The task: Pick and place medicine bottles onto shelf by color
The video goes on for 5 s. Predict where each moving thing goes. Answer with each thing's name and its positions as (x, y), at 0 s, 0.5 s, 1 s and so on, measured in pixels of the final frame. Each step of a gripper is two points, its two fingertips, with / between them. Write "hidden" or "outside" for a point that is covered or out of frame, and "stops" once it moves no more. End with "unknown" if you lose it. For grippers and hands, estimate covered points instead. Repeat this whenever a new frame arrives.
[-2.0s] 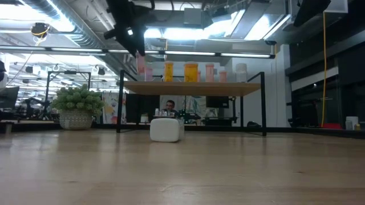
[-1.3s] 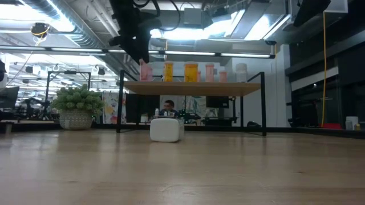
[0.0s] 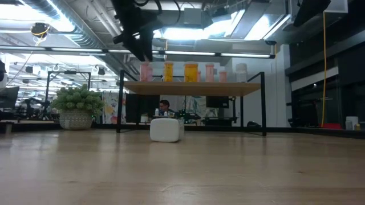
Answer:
white bottle with blue label: (167, 130) (167, 130) (167, 130) (167, 130) (167, 130) (167, 130) (167, 130) (167, 130) (167, 130) (167, 130) (178, 127)
robot's left gripper: (144, 62)/(151, 61) (153, 39)/(159, 33) (139, 37)/(145, 28) (114, 79)/(122, 80) (105, 108)/(112, 115) (51, 78)/(53, 83) (112, 108)/(120, 104) (134, 124)/(143, 121) (141, 125)/(149, 122) (146, 134)/(155, 131) (160, 124)/(168, 120)
robot's right gripper: (304, 11)/(297, 26) (307, 10)/(300, 27) (283, 13)/(281, 27) (232, 73)/(240, 82) (209, 118)/(223, 120) (202, 115)/(217, 118) (200, 115)/(214, 118) (193, 128)/(208, 128) (186, 128)/(201, 129) (185, 128)/(199, 128) (181, 125)/(195, 125)

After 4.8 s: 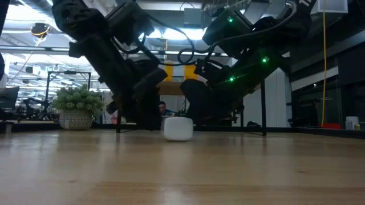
white bottle with blue label: (177, 129) (179, 125) (164, 128) (161, 129) (161, 129) (162, 129) (156, 129) (156, 130) (157, 130) (159, 126) (151, 110)
robot's left gripper: (157, 126)/(165, 123) (158, 124)/(166, 122) (151, 126)/(159, 125) (149, 127)/(157, 126) (149, 127)/(157, 127) (155, 124)/(163, 123) (159, 121)/(167, 120) (152, 124)/(159, 123) (149, 128)/(156, 127) (163, 118)/(170, 116) (173, 106)/(180, 102)
robot's right gripper: (181, 125)/(195, 125) (180, 123)/(194, 124) (181, 120)/(195, 120) (182, 125)/(196, 125) (187, 133)/(202, 135) (182, 129)/(197, 132) (176, 124)/(191, 127) (183, 127)/(198, 131) (184, 136)/(200, 139) (178, 132)/(193, 136) (166, 116)/(181, 120)

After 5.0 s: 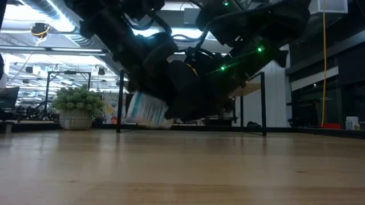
white bottle with blue label: (151, 110) (130, 125) (130, 125) (130, 125) (130, 125) (134, 113) (143, 57) (133, 18) (124, 27) (130, 37) (163, 48)
robot's left gripper: (173, 106)/(180, 102) (160, 110)/(166, 108) (130, 97)/(136, 94) (125, 112)/(136, 108) (123, 123)/(134, 123) (129, 119)/(135, 118) (150, 41)/(155, 37) (133, 15)/(141, 16) (120, 19)/(128, 20) (127, 34)/(133, 33) (163, 36)/(169, 30)
robot's right gripper: (166, 116)/(181, 120) (169, 114)/(185, 117) (169, 114)/(185, 117) (171, 117)/(187, 120) (172, 118)/(188, 120) (170, 109)/(186, 113) outside/(207, 17) outside outside outside outside

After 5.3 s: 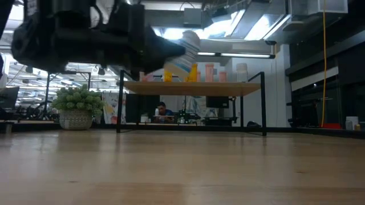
white bottle with blue label: (182, 54) (186, 69) (193, 59) (196, 58) (195, 76) (192, 94) (184, 112) (183, 117) stops
robot's left gripper: (178, 56)/(182, 49) (181, 73)/(184, 68) (193, 61)/(195, 53) (193, 72)/(196, 65) (191, 80)/(195, 72) (190, 92)/(194, 84) (182, 110)/(187, 106) (180, 115)/(184, 110) (180, 94)/(187, 84) (153, 45)/(153, 33) (110, 26)/(102, 11)
robot's right gripper: outside (241, 8)/(254, 16) (216, 71)/(227, 76) (207, 65)/(219, 70) (207, 68)/(218, 73) (205, 70)/(216, 76) (209, 76)/(219, 80) (211, 79)/(221, 83) (213, 82)/(222, 85) (206, 76)/(214, 80) (187, 48)/(196, 55)

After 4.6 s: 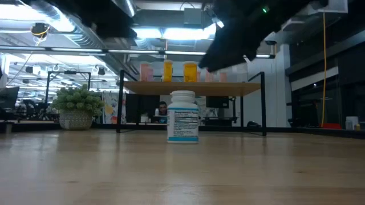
white bottle with blue label: (182, 117) (182, 117) (182, 117) (182, 117) (184, 122) (186, 131) (186, 132) (186, 132) (186, 132) (192, 132) (200, 131)
robot's left gripper: (141, 36)/(138, 24) (105, 30)/(97, 14) (91, 38)/(78, 21) (91, 50)/(73, 32) (91, 52)/(73, 38) stops
robot's right gripper: (201, 69)/(209, 73) (185, 47)/(194, 55) (179, 39)/(184, 50) (179, 54)/(177, 63) (180, 91)/(179, 94) (182, 95)/(181, 97) (173, 91)/(182, 93) (168, 83)/(188, 94) (171, 56)/(194, 72) (139, 78)/(166, 96) (151, 117)/(181, 131)

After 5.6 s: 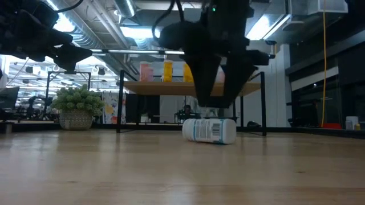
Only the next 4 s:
white bottle with blue label: (209, 131) (209, 131) (209, 131) (209, 131) (210, 130) (199, 98) (198, 40) (221, 24) (223, 25)
robot's right gripper: (204, 107)/(227, 108) (184, 106)/(202, 107) (185, 120)/(201, 119) (184, 130)/(199, 128) (188, 137)/(201, 134) (171, 113)/(182, 111) (192, 12)/(207, 13) (210, 19)/(226, 25) (215, 15)/(229, 19)

